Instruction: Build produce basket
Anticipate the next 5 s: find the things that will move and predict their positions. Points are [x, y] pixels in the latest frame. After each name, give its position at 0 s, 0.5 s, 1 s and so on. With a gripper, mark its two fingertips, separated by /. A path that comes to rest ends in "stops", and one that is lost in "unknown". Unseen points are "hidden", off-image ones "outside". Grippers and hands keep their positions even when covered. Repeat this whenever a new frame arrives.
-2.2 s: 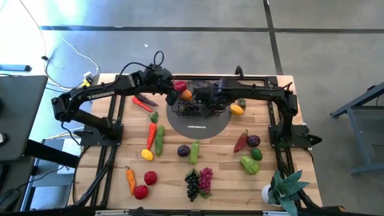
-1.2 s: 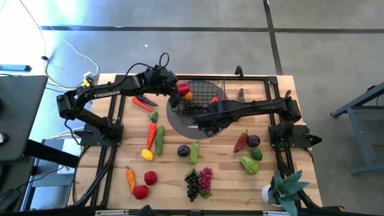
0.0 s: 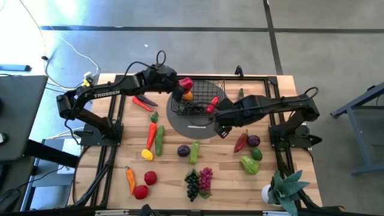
red bell pepper: [185, 84] [188, 82] [190, 82] [192, 85] [194, 90] [189, 87] [188, 91] [197, 97] [203, 98] stops
robot's left gripper: [182, 84]/[188, 89] [187, 79]/[192, 85] [188, 80]/[193, 86] [191, 84]/[195, 89] [193, 88]/[197, 95] [185, 84]/[191, 91] [185, 87]/[191, 94] [183, 88]/[190, 97] [182, 100]/[188, 110] [180, 113]/[185, 124] [177, 111]/[181, 123]

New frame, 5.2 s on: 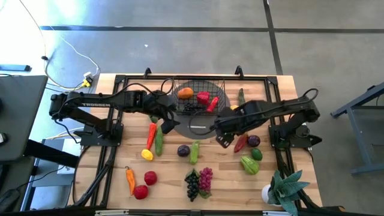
green chayote: [250, 165] [250, 165] [250, 165] [250, 165] [250, 165] [251, 166] [242, 173] [224, 169] [206, 149] [198, 122] [200, 103]
robot's left gripper: [176, 111]/[180, 123] [176, 110]/[180, 122] [176, 110]/[180, 122] [176, 110]/[180, 122] [176, 109]/[180, 122] [176, 108]/[180, 120] [176, 106]/[180, 119] [174, 100]/[179, 111] [172, 93]/[178, 104] stops
robot's right gripper: [225, 135]/[233, 127] [225, 146]/[233, 136] [242, 155]/[250, 146] [241, 164]/[248, 155] [242, 165]/[249, 157] [243, 166]/[248, 160] [235, 172]/[239, 169] [217, 166]/[221, 164] [199, 142]/[202, 142] [194, 116]/[196, 114] [197, 96]/[200, 93]

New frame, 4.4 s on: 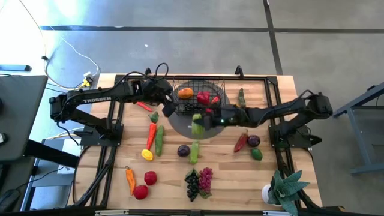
green chayote: [198, 126] [199, 104] [201, 102] [203, 100] stops
carrot with green top: [152, 131] [152, 131] [152, 131] [152, 131] [152, 131] [152, 131] [152, 131] [152, 131] [154, 128] [156, 125] [158, 121]
robot's left gripper: [171, 93]/[178, 104] [171, 95]/[179, 103] [171, 96]/[179, 104] [161, 107]/[171, 113] [149, 120]/[161, 125] [139, 131]/[152, 135] [140, 136]/[153, 140] [141, 138]/[152, 141] [142, 138]/[148, 140] [145, 138]/[147, 139] [151, 132]/[153, 133]
robot's right gripper: [194, 120]/[196, 119] [196, 99]/[199, 97] [201, 88]/[205, 85] [201, 88]/[208, 83] [200, 90]/[206, 85] [203, 87]/[209, 79] [203, 88]/[209, 81] [203, 89]/[208, 81] [203, 88]/[208, 82] [203, 89]/[208, 82] [199, 98]/[204, 90]

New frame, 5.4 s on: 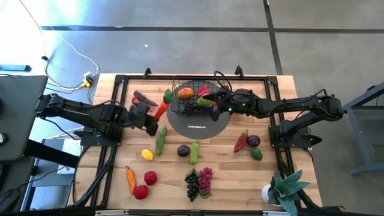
carrot with green top: [162, 107] [172, 92] [182, 85] [193, 82] [191, 95] stops
robot's left gripper: [156, 117]/[159, 119] [167, 102]/[169, 104] [174, 94]/[176, 96] [184, 91]/[186, 94] [181, 87]/[186, 93] [173, 88]/[177, 94] [161, 94]/[165, 100] [158, 94]/[162, 101] stops
robot's right gripper: [198, 105]/[202, 97] [197, 107]/[202, 98] [197, 104]/[202, 98] [196, 108]/[201, 101] [194, 116]/[202, 112] [191, 138]/[201, 137] [189, 146]/[201, 148] [190, 148]/[202, 151] [188, 146]/[200, 151] [190, 146]/[199, 151] [194, 145]/[198, 147]

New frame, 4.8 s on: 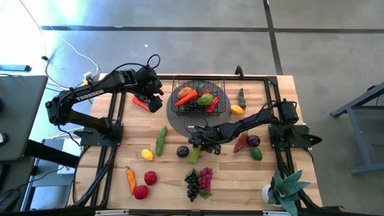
light green gourd: [195, 152] [195, 147] [194, 138] [197, 120] [203, 102] [206, 91] [207, 100] [209, 109] stops
robot's left gripper: [158, 93]/[161, 101] [158, 93]/[161, 101] [158, 93]/[161, 101] [157, 94]/[162, 100] [157, 95]/[162, 100] [150, 96]/[156, 101] [148, 92]/[154, 98] [146, 91]/[151, 99] [150, 92]/[150, 102] stops
robot's right gripper: [193, 146]/[199, 149] [194, 143]/[198, 144] [192, 131]/[196, 132] [194, 111]/[198, 110] [202, 91]/[207, 89] [205, 87]/[210, 84] [205, 85]/[212, 82] stops

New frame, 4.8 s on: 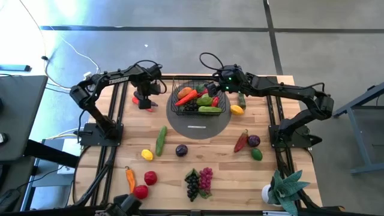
long purple eggplant: [145, 99] [145, 99] [145, 99] [145, 97] [144, 95] [144, 90] [147, 83] [161, 79] [178, 84] [190, 92] [201, 103]
robot's left gripper: [147, 95]/[147, 105] [147, 95]/[147, 104] [147, 95]/[147, 104] [147, 96]/[147, 100] [146, 98]/[146, 99] [146, 92]/[146, 93] [148, 81]/[149, 82] [168, 78]/[169, 80] [185, 81]/[185, 84] [192, 86]/[192, 91] [190, 78]/[193, 87]
robot's right gripper: [205, 85]/[214, 80] [205, 85]/[214, 80] [205, 85]/[214, 80] [205, 85]/[214, 80] [205, 85]/[214, 80] [205, 85]/[214, 80] [206, 89]/[216, 86] [208, 95]/[218, 92] [220, 90]/[231, 88] [229, 107]/[241, 107] [235, 120]/[247, 124]

